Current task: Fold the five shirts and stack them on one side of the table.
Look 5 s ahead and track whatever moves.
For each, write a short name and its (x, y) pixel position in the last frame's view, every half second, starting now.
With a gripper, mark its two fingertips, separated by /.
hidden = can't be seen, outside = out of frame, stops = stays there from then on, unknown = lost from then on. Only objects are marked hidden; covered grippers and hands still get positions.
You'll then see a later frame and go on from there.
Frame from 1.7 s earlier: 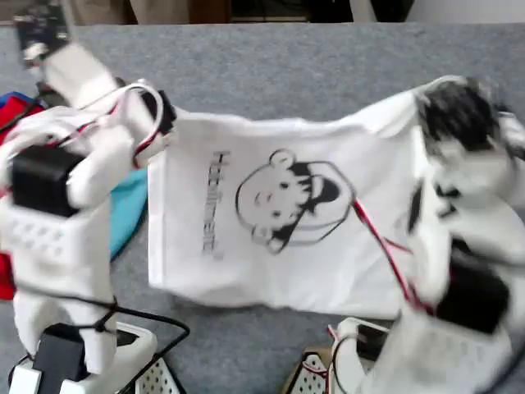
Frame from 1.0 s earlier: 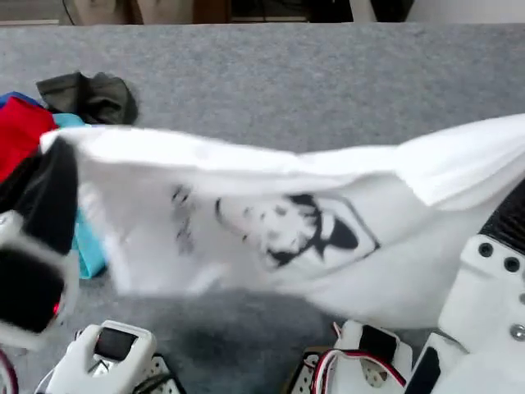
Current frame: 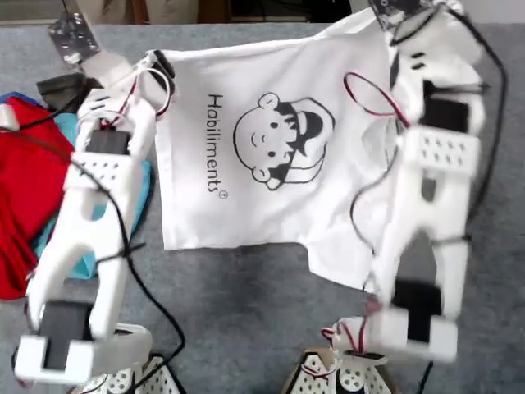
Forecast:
white printed T-shirt: (289, 148) (291, 167) (293, 187) (295, 200) (296, 204) stops
left gripper: (168, 61)/(161, 66) (171, 114)/(163, 118) (174, 167)/(166, 170) (176, 210)/(167, 211) (180, 227)/(171, 229) (188, 233)/(173, 235) (189, 215)/(174, 217) (186, 192)/(175, 195) (184, 181)/(174, 185) (189, 177)/(178, 180) (183, 201)/(173, 203)
right gripper: (389, 37)/(397, 34) (383, 100)/(391, 100) (377, 163)/(384, 166) (370, 230)/(378, 234) (374, 262)/(382, 266) (370, 271)/(382, 279) (373, 239)/(384, 244) (377, 197)/(387, 199) (389, 171)/(399, 171) (403, 160)/(413, 160) (411, 180)/(420, 180)

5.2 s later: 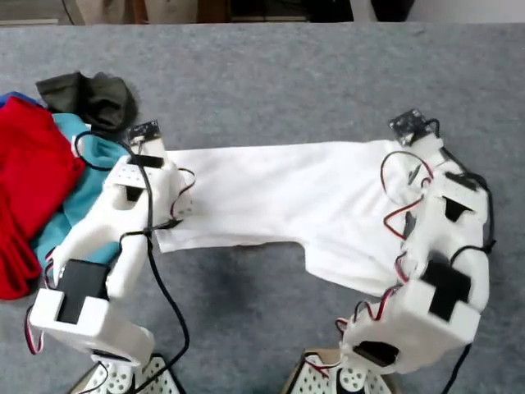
white printed T-shirt: (294, 205) (294, 205) (294, 205) (294, 205) (294, 206) (294, 204) (292, 200) (289, 196) (285, 193) stops
left gripper: (177, 218)/(167, 221) (195, 218)/(184, 218) (181, 227)/(171, 227) (178, 229)/(168, 229) (178, 229)/(168, 229) (178, 229)/(168, 229) (178, 229)/(168, 229) (178, 229)/(168, 229) (178, 230)/(168, 230) (178, 230)/(168, 230) (181, 221)/(161, 224)
right gripper: (413, 195)/(422, 195) (417, 195)/(426, 197) (369, 255)/(376, 248) (348, 284)/(359, 263) (345, 287)/(350, 273) (347, 274)/(350, 267) (353, 250)/(356, 243) (355, 224)/(358, 216) (344, 184)/(346, 177) (352, 178)/(357, 164) (369, 195)/(377, 186)

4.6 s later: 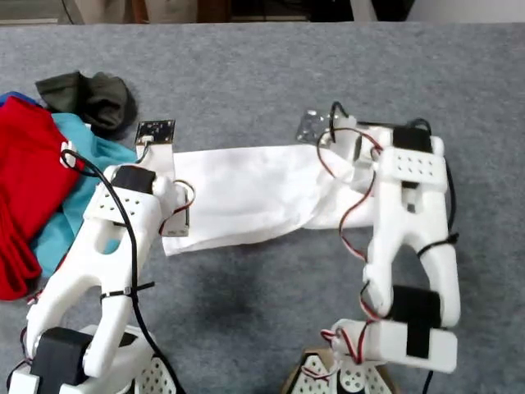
white printed T-shirt: (284, 193) (283, 193) (283, 193) (286, 193) (304, 190) (331, 186) (344, 183) stops
left gripper: (178, 230)/(168, 230) (181, 219)/(160, 222) (185, 209)/(151, 215) (188, 211)/(177, 213) (230, 194)/(221, 195) (315, 173)/(307, 173) (369, 175)/(359, 175) (388, 176)/(374, 178) (374, 150)/(356, 157) (318, 163)/(306, 166) (307, 169)/(297, 170)
right gripper: (354, 179)/(361, 163) (373, 199)/(381, 191) (392, 220)/(400, 220) (396, 221)/(404, 221) (425, 230)/(433, 231) (428, 232)/(436, 234) (429, 232)/(437, 235) (430, 232)/(439, 235) (439, 221)/(447, 224) (397, 183)/(407, 183) (399, 180)/(409, 180)

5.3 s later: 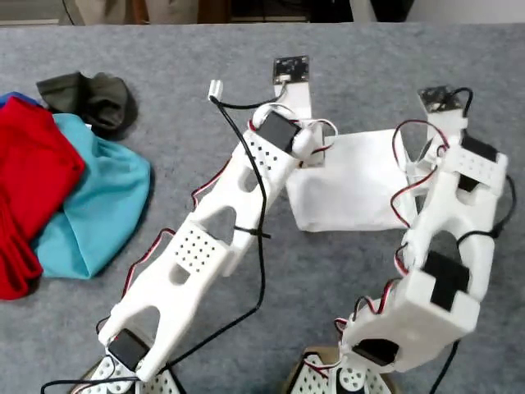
white printed T-shirt: (348, 182) (348, 182) (347, 183) (347, 183) (347, 183) (346, 183) (346, 180) (351, 167) (399, 155) (432, 156) (433, 156)
left gripper: (312, 165)/(302, 165) (345, 213)/(335, 211) (339, 215)/(329, 213) (351, 192)/(341, 189) (306, 155)/(294, 153) (242, 152)/(230, 150) (214, 150)/(203, 150) (171, 142)/(160, 144) (121, 149)/(110, 152) (41, 159)/(27, 165) outside
right gripper: (413, 182)/(423, 182) (412, 158)/(422, 158) (409, 158)/(419, 158) (436, 166)/(446, 172) (415, 185)/(427, 199) (386, 191)/(401, 209) (386, 195)/(395, 204) (399, 175)/(406, 180) (449, 161)/(456, 167) (483, 158)/(489, 163) (485, 147)/(496, 159)

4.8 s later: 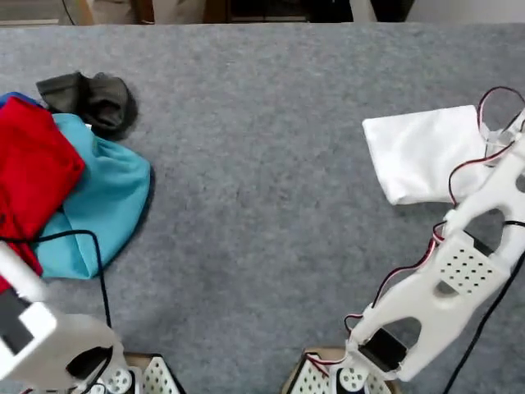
red shirt: (29, 189) (29, 188) (29, 187) (30, 184) (66, 191) (142, 220) (169, 236) (170, 236) (183, 232) (227, 224) (270, 219)
left gripper: outside outside outside (3, 205)/(0, 209) (93, 218)/(87, 223) (248, 259)/(231, 275) (142, 225)/(124, 251) (41, 224)/(29, 246) (25, 245)/(15, 263) (18, 241)/(10, 261) (15, 233)/(9, 255)
right gripper: (484, 149)/(495, 162) (487, 143)/(499, 155) (490, 137)/(503, 149) (491, 135)/(504, 148) (492, 137)/(505, 149) (485, 135)/(499, 148) (342, 139)/(358, 151) (220, 190)/(236, 197) (206, 224)/(218, 224) (273, 201)/(281, 199) (314, 180)/(326, 180)

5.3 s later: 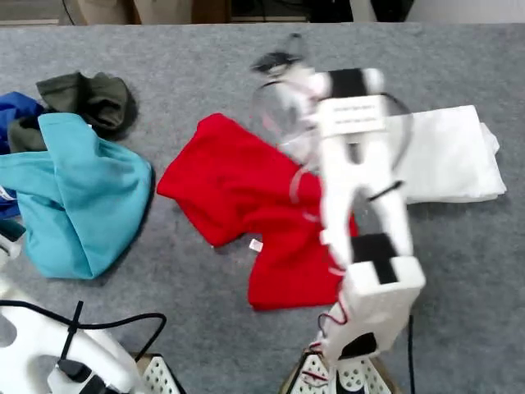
red shirt: (275, 218) (276, 218) (297, 218) (311, 216) (310, 209) (308, 209) (305, 210) (294, 213) (283, 216) stops
left gripper: (26, 230)/(18, 251) (17, 236)/(11, 258) (17, 236)/(11, 258) (21, 233)/(14, 255) (54, 224)/(45, 246) (86, 212)/(79, 237) (94, 215)/(87, 238) (95, 216)/(88, 239) (96, 217)/(89, 240) (95, 217)/(89, 240) (79, 218)/(74, 241)
right gripper: (291, 156)/(308, 160) (197, 220)/(210, 219) (262, 172)/(271, 170) (302, 145)/(310, 142) (278, 115)/(292, 123) (235, 135)/(249, 144) (233, 154)/(245, 159) (210, 164)/(220, 168) (187, 174)/(195, 177) (185, 194)/(198, 200) (174, 166)/(189, 180)

